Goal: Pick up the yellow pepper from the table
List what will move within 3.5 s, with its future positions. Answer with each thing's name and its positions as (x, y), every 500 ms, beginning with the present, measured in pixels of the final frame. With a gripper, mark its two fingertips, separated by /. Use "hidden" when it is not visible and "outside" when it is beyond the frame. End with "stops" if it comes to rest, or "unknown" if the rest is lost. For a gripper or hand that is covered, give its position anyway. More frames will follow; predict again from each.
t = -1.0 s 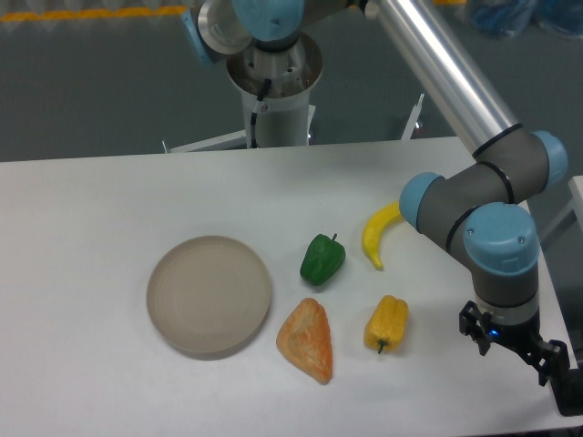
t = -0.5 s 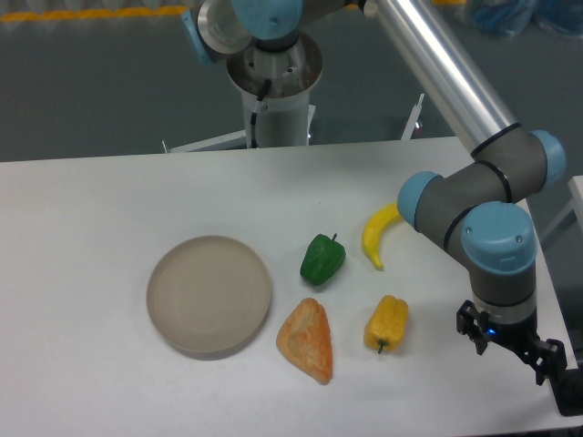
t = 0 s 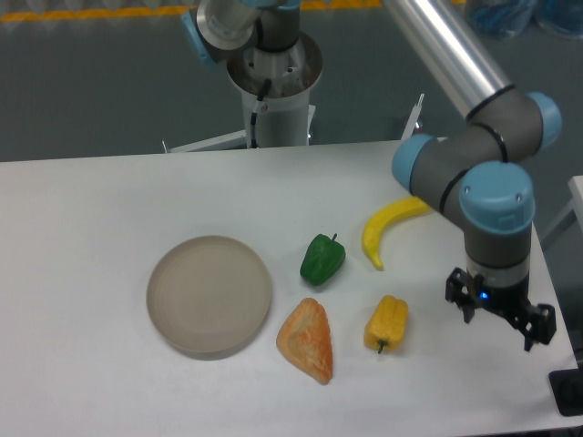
yellow pepper: (386, 323) (386, 323) (386, 323) (386, 323) (386, 323) (388, 323) (418, 313) (455, 292)
gripper: (530, 346)/(473, 320) (484, 314)/(428, 298) (437, 312)/(387, 295) (418, 314)/(370, 296) (410, 322)/(363, 304) (399, 324)/(379, 316) (431, 317)/(412, 309) (483, 287)/(461, 278)

